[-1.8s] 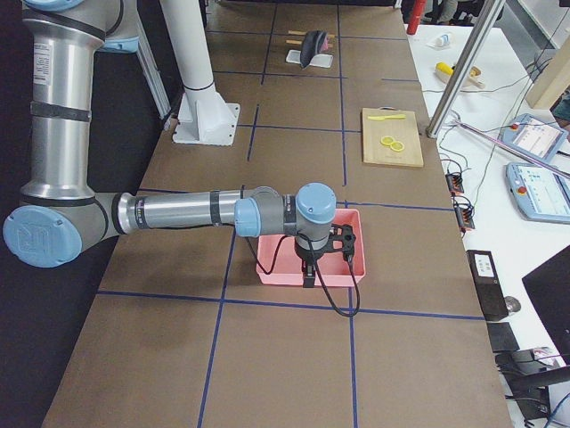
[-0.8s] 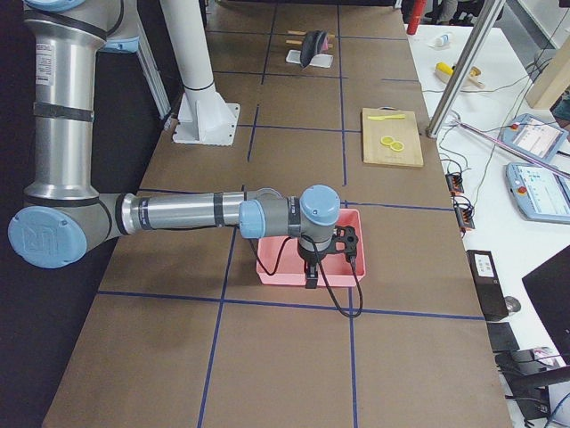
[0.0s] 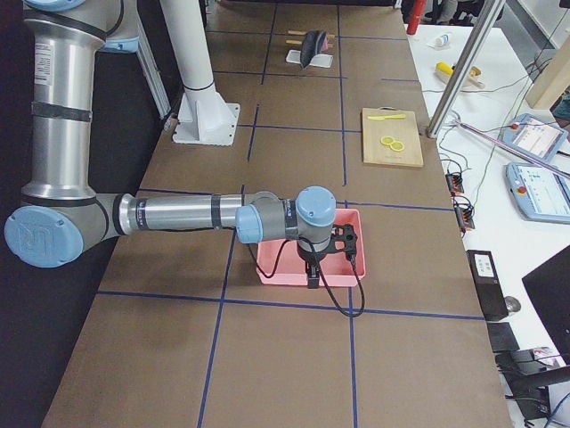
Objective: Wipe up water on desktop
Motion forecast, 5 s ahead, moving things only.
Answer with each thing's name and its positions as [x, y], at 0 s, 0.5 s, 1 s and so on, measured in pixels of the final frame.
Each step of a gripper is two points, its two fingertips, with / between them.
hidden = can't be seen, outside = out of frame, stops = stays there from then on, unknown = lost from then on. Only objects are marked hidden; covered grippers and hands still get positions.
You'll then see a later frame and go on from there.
grey and pink cloth: [313, 46] [313, 46] [313, 46] [313, 46] [314, 47] [314, 47] [315, 48] [316, 62] [316, 75] [317, 88] [315, 96]
robot's left gripper: outside/[320, 1] [326, 11]/[323, 18] [323, 28]/[321, 35] [322, 34]/[320, 38] [321, 36]/[320, 40] [321, 38]/[320, 40] [323, 38]/[323, 39] [331, 38]/[331, 38] [326, 59]/[326, 59] [321, 74]/[322, 74] [324, 85]/[324, 85]
robot's right gripper: [310, 253]/[312, 283] [310, 247]/[313, 277] [312, 245]/[315, 274] [311, 244]/[315, 274] [311, 245]/[315, 274] [311, 245]/[315, 274] [312, 240]/[316, 269] [321, 210]/[328, 237] [336, 167]/[342, 192] [320, 121]/[326, 143] [300, 100]/[308, 119]

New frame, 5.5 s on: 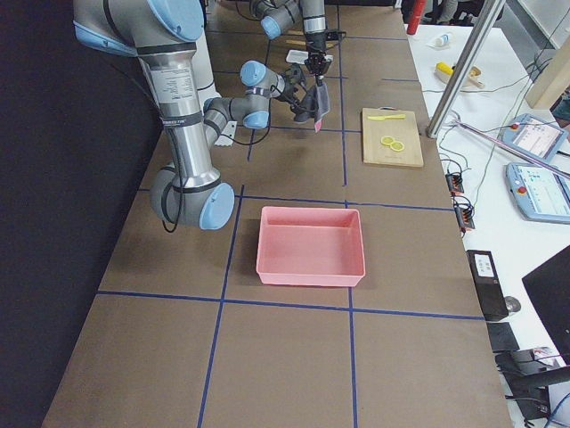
grey and pink cloth: [313, 104] [307, 107] [304, 108] [301, 110] [298, 111] [297, 113] [297, 118] [295, 134] [293, 150] [291, 152] [290, 155]
robot's left gripper: [320, 88]/[321, 88] [315, 90]/[315, 90] [311, 92]/[311, 92] [307, 93]/[307, 93] [306, 93]/[306, 93] [305, 93]/[306, 93] [303, 80]/[312, 80] [317, 56]/[326, 55] [331, 49]/[338, 49] [345, 41]/[351, 44] [349, 29]/[352, 34]
robot's right gripper: [298, 92]/[305, 110] [300, 90]/[308, 107] [299, 92]/[308, 107] [299, 94]/[307, 107] [299, 98]/[303, 104] [299, 101]/[299, 102] [299, 105]/[300, 105] [296, 125]/[297, 126] [302, 156]/[302, 157] [300, 177]/[300, 178] [297, 143]/[297, 144]

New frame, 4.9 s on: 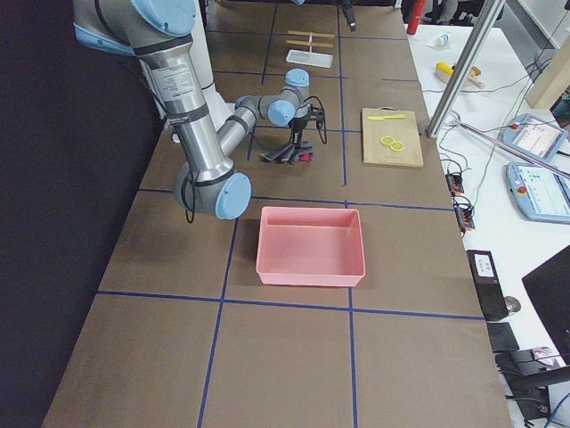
grey and pink cloth: [289, 153] [292, 162] [294, 172] [296, 171] [296, 158] [296, 145] [297, 144] [301, 165] [305, 176] [308, 192] [308, 221]
robot's left gripper: [349, 30]/[352, 35] [345, 22]/[346, 30] [344, 14]/[344, 23] [342, 3]/[340, 13] [337, 3]/[334, 13] stops
robot's right gripper: [298, 147]/[298, 148] [297, 134]/[297, 135] [305, 159]/[305, 160] [303, 175]/[303, 176] [301, 148]/[301, 149] [303, 128]/[303, 129] [304, 145]/[304, 145] [309, 160]/[309, 161] [316, 150]/[316, 150] [311, 188]/[311, 189] [312, 219]/[312, 220]

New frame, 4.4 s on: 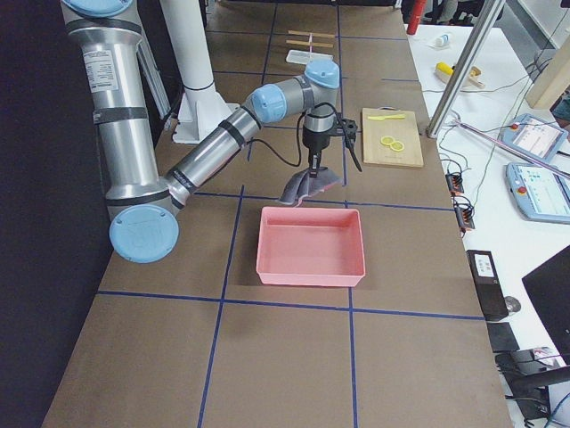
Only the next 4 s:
grey and pink cloth: [308, 185] [308, 214] [308, 239] [309, 253] stops
robot's left gripper: [335, 3]/[332, 12] [333, 3]/[331, 11] [332, 3]/[329, 12] [329, 3]/[325, 12] outside/[324, 5] outside/[318, 2] stops
robot's right gripper: [313, 175]/[313, 176] [310, 213]/[310, 215] [315, 222]/[316, 229] [319, 210]/[321, 235] [310, 229]/[310, 259] [306, 252]/[307, 282] stops

